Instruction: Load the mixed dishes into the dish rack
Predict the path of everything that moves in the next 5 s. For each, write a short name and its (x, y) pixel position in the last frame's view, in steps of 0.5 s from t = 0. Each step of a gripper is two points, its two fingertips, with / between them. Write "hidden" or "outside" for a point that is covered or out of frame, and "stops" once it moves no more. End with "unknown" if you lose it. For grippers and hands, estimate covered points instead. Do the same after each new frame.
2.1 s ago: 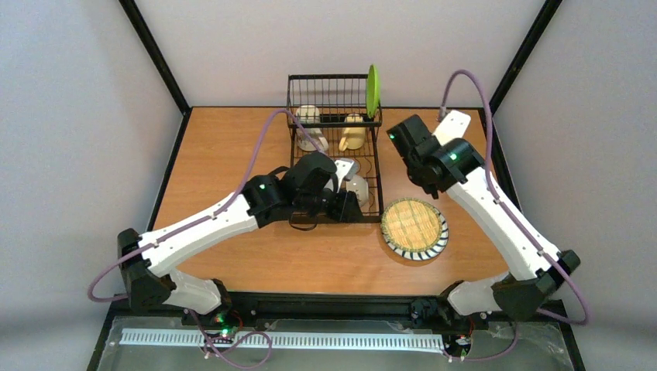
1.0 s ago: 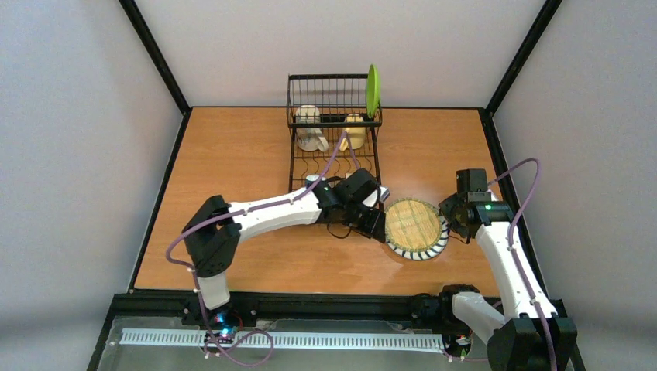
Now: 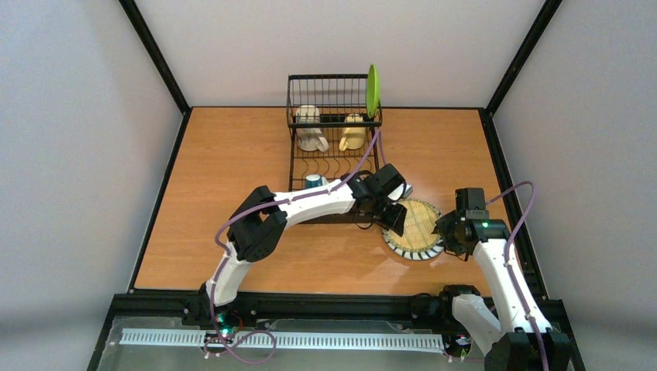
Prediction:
woven bamboo plate: (413, 224) (413, 224) (413, 224) (413, 224) (413, 224) (414, 224) (416, 223) (417, 222) (424, 215) (432, 208) (441, 175)
left gripper: (401, 236)/(404, 226) (403, 234)/(406, 225) (403, 233)/(407, 224) (403, 233)/(408, 223) (403, 233)/(408, 224) (403, 234)/(408, 225) (404, 234)/(408, 225) (404, 233)/(408, 224) (409, 227)/(413, 218) (415, 220)/(419, 210) (410, 210)/(413, 201)
right gripper: (433, 234)/(436, 220) (430, 240)/(435, 227) (428, 243)/(433, 232) (427, 246)/(432, 237) (426, 249)/(426, 238) (427, 248)/(425, 236) (428, 245)/(426, 235) (428, 242)/(425, 236) (435, 234)/(432, 229) (443, 225)/(441, 220) (452, 192)/(450, 187)

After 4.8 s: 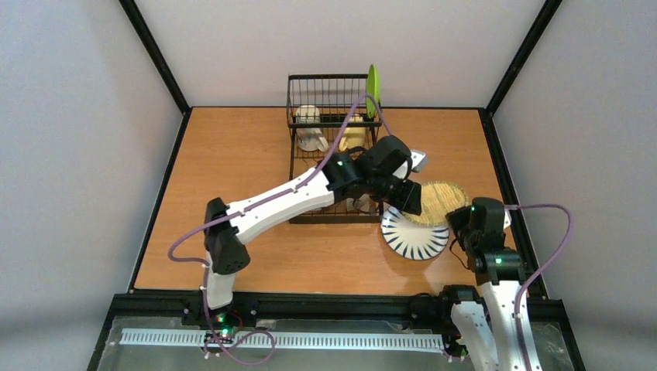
woven bamboo plate: (436, 203) (447, 133) (458, 63) (395, 31) (356, 43) (358, 55) hidden hidden hidden hidden hidden
left gripper: (419, 215)/(422, 206) (398, 202)/(400, 194) (377, 189)/(379, 181) (351, 197)/(353, 190) (330, 201)/(332, 194) (319, 204)/(321, 197) stops
right gripper: (449, 219)/(447, 214) (456, 152)/(454, 147) (464, 85)/(462, 80) (395, 56)/(393, 52) (353, 58)/(357, 58) (355, 71)/(359, 71) (355, 78)/(359, 78) (356, 85)/(360, 85) (358, 88)/(362, 88) (360, 92)/(364, 92) (362, 97)/(366, 96)

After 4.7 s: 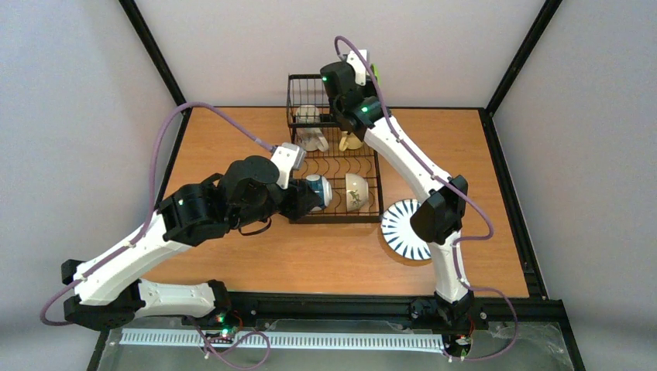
white plate with dark stripes: (415, 230) (416, 231) (417, 232) (418, 233) (419, 234) (420, 235) (421, 236) (422, 238) stops
left gripper: (319, 205)/(321, 198) (323, 207)/(325, 200) (327, 209)/(329, 202) (330, 211)/(332, 204) (334, 213)/(336, 206) (338, 214)/(340, 208) (341, 216)/(343, 209) (345, 218)/(347, 211) (349, 220)/(351, 213) (352, 222)/(354, 215) (356, 224)/(358, 217)
right gripper: (360, 93)/(364, 93) (364, 99)/(367, 99) (368, 105)/(371, 104) (371, 110)/(374, 109) (375, 116)/(377, 114) (378, 122)/(380, 120) (382, 127)/(383, 125) (386, 133)/(386, 130) (389, 139)/(389, 135) (393, 144)/(392, 141) (397, 150)/(395, 146)

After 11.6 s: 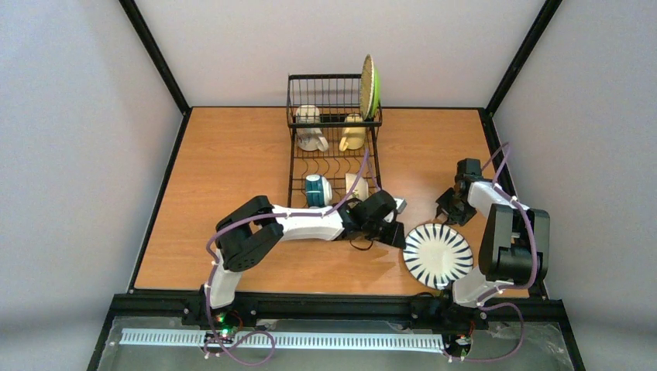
white plate with dark stripes: (437, 256) (437, 256) (437, 256) (437, 256) (438, 256) (438, 256) (438, 245) (434, 223) (432, 214) stops
left gripper: (404, 249)/(407, 243) (396, 258)/(399, 249) (394, 272)/(401, 253) (393, 275)/(403, 253) (397, 275)/(408, 252) (402, 270)/(413, 248) (402, 265)/(415, 244) (403, 262)/(413, 239) (403, 256)/(412, 236) (402, 250)/(412, 235) (400, 243)/(413, 235)
right gripper: (445, 224)/(435, 215) (467, 226)/(459, 214) (473, 239)/(464, 221) (458, 264)/(455, 246) (452, 267)/(449, 254) (449, 247)/(444, 238) (445, 230)/(439, 222) (442, 206)/(435, 199) (442, 191)/(434, 184) (444, 184)/(436, 175) (447, 176)/(438, 166)

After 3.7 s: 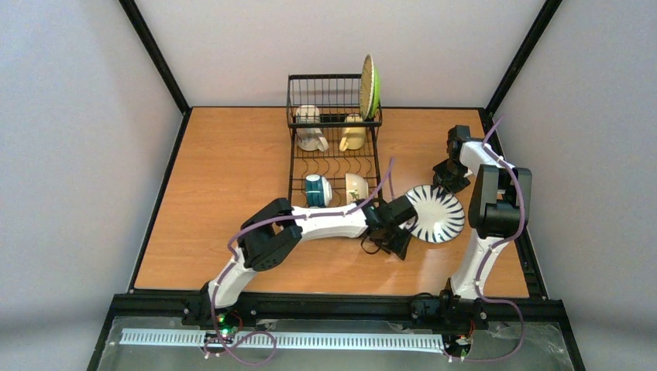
white plate with dark stripes: (432, 214) (432, 214) (432, 214) (432, 214) (432, 214) (431, 215) (430, 217) (430, 224) (428, 231) (425, 232) (415, 235)
left gripper: (403, 260)/(412, 237) (402, 254)/(412, 236) (401, 247)/(412, 235) (402, 243)/(414, 234) (404, 242)/(416, 232) (409, 236)/(419, 228) (412, 232)/(420, 228) (414, 232)/(420, 228) (412, 234)/(419, 231) (409, 235)/(415, 232) (399, 237)/(406, 234)
right gripper: (440, 196)/(433, 190) (443, 188)/(435, 181) (445, 181)/(437, 171) (448, 179)/(440, 168) (451, 184)/(443, 174) (449, 195)/(441, 187) (447, 197)/(439, 189) (445, 203)/(437, 195) (442, 211)/(435, 203) (445, 210)/(437, 202) (454, 197)/(446, 189)

